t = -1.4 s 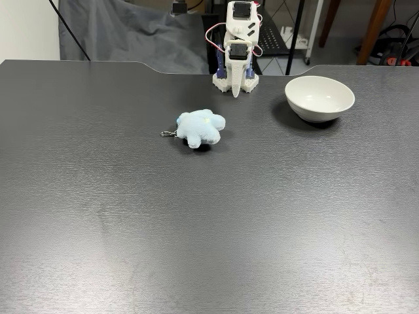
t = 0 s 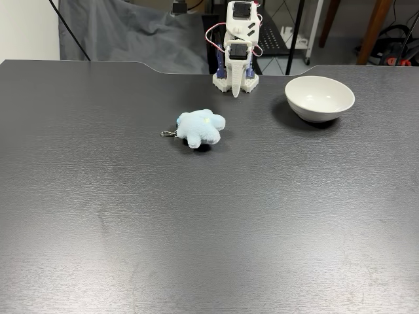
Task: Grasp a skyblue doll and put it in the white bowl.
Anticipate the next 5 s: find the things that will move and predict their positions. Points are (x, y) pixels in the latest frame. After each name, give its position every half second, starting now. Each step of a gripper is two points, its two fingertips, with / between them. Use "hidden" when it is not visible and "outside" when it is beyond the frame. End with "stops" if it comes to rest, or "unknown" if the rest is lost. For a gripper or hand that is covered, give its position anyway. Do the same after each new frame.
gripper: (235, 97)/(235, 97) (235, 97)/(235, 97) (235, 97)/(235, 97) (235, 97)/(235, 97) (235, 97)/(235, 97) (244, 59)/(244, 59) (249, 33)/(249, 33) (249, 9)/(249, 9) (172, 37)/(172, 37) (179, 60)/(179, 60) (183, 76)/(183, 76)

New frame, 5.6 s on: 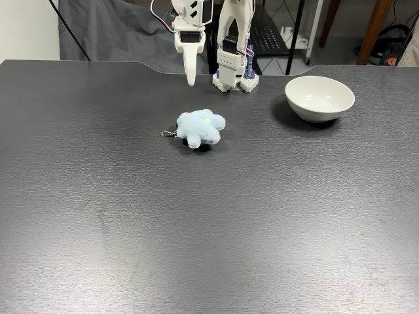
sky-blue plush doll: (200, 128) (200, 128) (200, 128) (200, 128) (200, 128) (200, 128) (200, 128) (200, 127) (202, 123) (203, 114) (198, 80)
gripper: (188, 71)/(191, 95) (192, 93)/(197, 129) (208, 101)/(224, 137) (203, 100)/(215, 136) (202, 102)/(214, 139) (199, 109)/(210, 147) (198, 109)/(210, 147) (194, 110)/(201, 148) (195, 110)/(202, 148) (202, 116)/(206, 129) (194, 108)/(197, 118)

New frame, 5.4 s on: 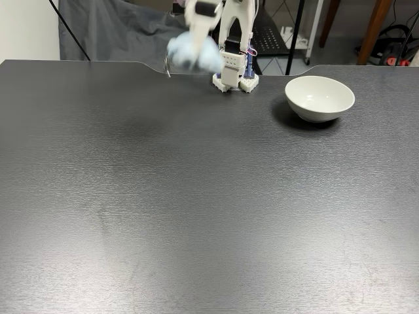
sky-blue plush doll: (194, 54) (265, 56) (308, 62) (308, 75) (314, 76) (323, 74) (327, 79) (323, 93) stops
gripper: (192, 66)/(194, 69) (268, 57)/(282, 56) (296, 72)/(310, 75) (298, 81)/(312, 85) (311, 81)/(324, 83) (315, 80)/(328, 81) (316, 77)/(353, 79) (318, 74)/(362, 74) outside outside outside

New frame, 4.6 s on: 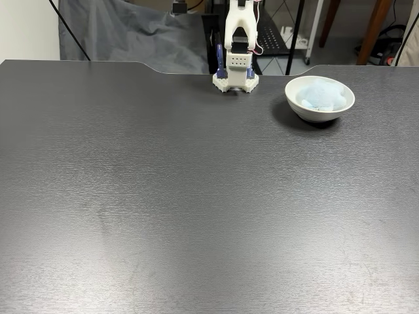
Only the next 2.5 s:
gripper: outside (250, 4)/(250, 3) (243, 85)/(243, 85) (240, 95)/(240, 95) stops

